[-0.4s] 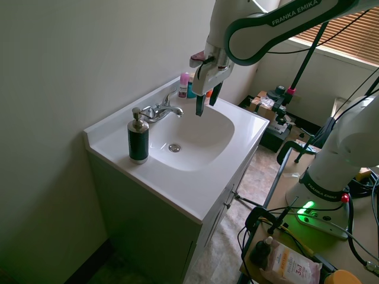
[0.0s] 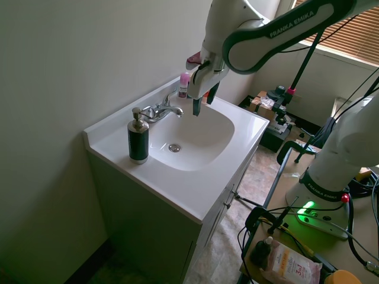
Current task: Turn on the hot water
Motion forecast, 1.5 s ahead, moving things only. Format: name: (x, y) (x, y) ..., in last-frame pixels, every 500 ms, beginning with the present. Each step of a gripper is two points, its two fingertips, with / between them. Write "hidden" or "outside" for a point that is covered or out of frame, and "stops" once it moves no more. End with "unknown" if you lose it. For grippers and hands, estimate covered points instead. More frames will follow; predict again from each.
robot gripper: (196, 116)/(209, 104) (167, 108)/(182, 96) (138, 104)/(155, 92) (146, 113)/(162, 101)

